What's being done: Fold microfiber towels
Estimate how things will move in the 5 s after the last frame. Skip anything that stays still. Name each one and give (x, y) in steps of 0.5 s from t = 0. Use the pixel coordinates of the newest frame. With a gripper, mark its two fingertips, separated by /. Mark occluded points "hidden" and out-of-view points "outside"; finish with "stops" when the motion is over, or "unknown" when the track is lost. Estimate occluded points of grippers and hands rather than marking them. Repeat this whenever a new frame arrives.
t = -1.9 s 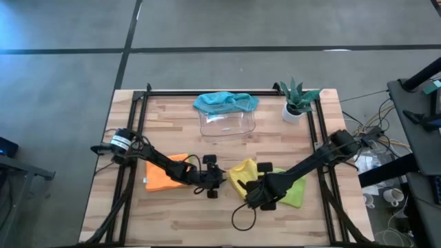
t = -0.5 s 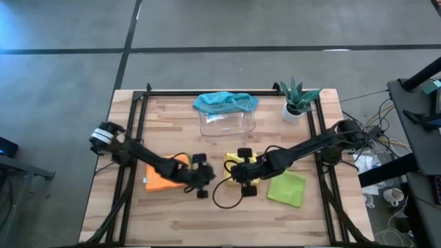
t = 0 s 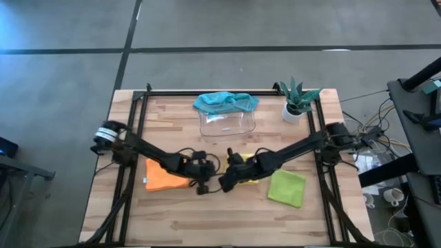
yellow microfiber towel: (241, 169) (241, 169) (241, 169) (241, 169) (241, 169) (225, 170) (225, 170) (236, 169) (247, 168) stops
robot's left gripper: (212, 174)/(212, 174) (190, 172)/(190, 172) (187, 168)/(187, 168) (188, 167)/(188, 167) (189, 164)/(189, 164) (189, 166)/(189, 167) (192, 166)/(192, 166) (202, 168)/(202, 168) (214, 170)/(214, 170) (244, 170)/(244, 170) (237, 169)/(237, 169)
robot's right gripper: (226, 177)/(230, 175) (222, 170)/(228, 167) (220, 167)/(229, 163) (224, 167)/(231, 164) (227, 166)/(229, 165) (218, 165)/(218, 165) (222, 166)/(223, 166) (234, 162)/(234, 162) (270, 154)/(271, 154) (281, 158)/(281, 158) (280, 157)/(280, 157)

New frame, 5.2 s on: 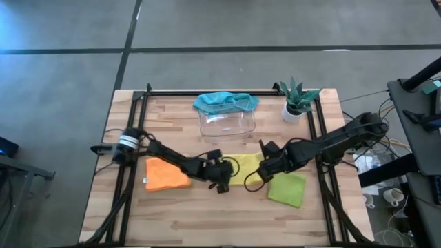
yellow microfiber towel: (245, 169) (235, 168) (234, 168) (234, 168) (234, 168) (236, 167) (238, 167) (238, 166) (232, 167) (228, 169) (225, 169)
robot's left gripper: (225, 171)/(225, 171) (214, 168)/(214, 168) (216, 169)/(216, 169) (221, 167)/(221, 167) (220, 163)/(223, 170) (234, 164)/(238, 173) (247, 164)/(251, 173) (241, 159)/(244, 169) (203, 155)/(207, 164) stops
robot's right gripper: (270, 162)/(271, 162) (267, 167)/(267, 166) (267, 163)/(270, 161) (264, 167)/(272, 164) (265, 166)/(266, 165) (264, 158)/(264, 158) (263, 159)/(263, 159) (257, 158)/(257, 158) (244, 161)/(244, 161) (224, 170)/(224, 170) (219, 169)/(219, 169)

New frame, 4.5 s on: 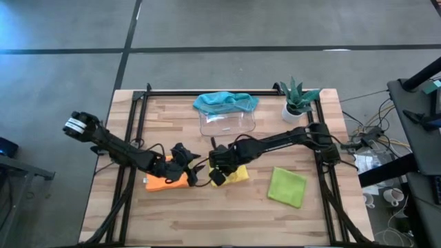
yellow microfiber towel: (228, 169) (225, 169) (222, 170) (222, 169) (222, 169) (222, 169) (220, 169) (216, 170) (210, 166) (209, 168) (213, 172)
robot's left gripper: (201, 156)/(205, 164) (200, 156)/(205, 164) (200, 156)/(205, 164) (200, 157)/(204, 165) (197, 157)/(201, 165) (196, 157)/(200, 165) (196, 157)/(200, 166) (196, 158)/(200, 166) (195, 161)/(199, 169) (189, 165)/(192, 174) (191, 162)/(195, 170)
robot's right gripper: (224, 170)/(224, 170) (219, 169)/(219, 169) (211, 169)/(214, 166) (219, 177)/(223, 171) (213, 188)/(215, 178) (211, 184)/(212, 177) (212, 179)/(213, 177) (206, 176)/(206, 175) (204, 164)/(204, 164) (200, 171)/(200, 171) (203, 180)/(205, 173)

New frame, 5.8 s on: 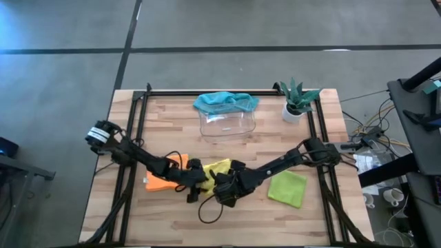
yellow microfiber towel: (218, 177) (218, 179) (218, 180) (220, 180) (278, 182) (282, 184) (285, 179) (285, 182) (287, 183) (290, 184) (292, 183)
robot's right gripper: (226, 185)/(228, 177) (231, 176)/(239, 171) (223, 180)/(233, 176) (231, 180)/(232, 180) (277, 180)/(277, 179) (288, 183)/(288, 183) (284, 177)/(284, 177) (291, 183)/(291, 183) (293, 183)/(293, 183) (299, 183)/(299, 183) (301, 181)/(307, 178)

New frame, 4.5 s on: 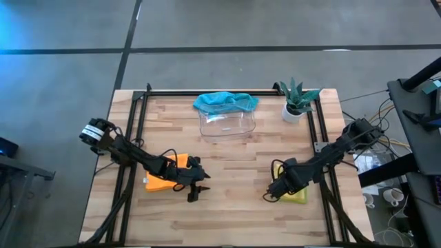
robot's right gripper: (299, 183)/(299, 183) (301, 181)/(307, 178) (273, 196)/(278, 190) (279, 198)/(283, 193) (282, 194)/(282, 194) (281, 196)/(285, 192) (279, 197)/(282, 194) (279, 196)/(282, 193) (283, 193)/(284, 193) (285, 197)/(285, 197) (290, 192)/(295, 188)

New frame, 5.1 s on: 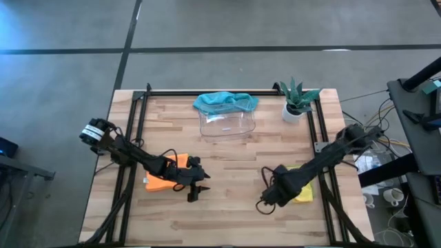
robot's right gripper: (293, 189)/(299, 184) (301, 177)/(311, 175) (299, 176)/(308, 173) (297, 177)/(306, 175) (303, 175)/(303, 175) (305, 169)/(305, 169) (305, 173)/(308, 172) (306, 166)/(314, 165) (307, 169)/(307, 169) (303, 168)/(303, 168) (285, 171)/(285, 171)

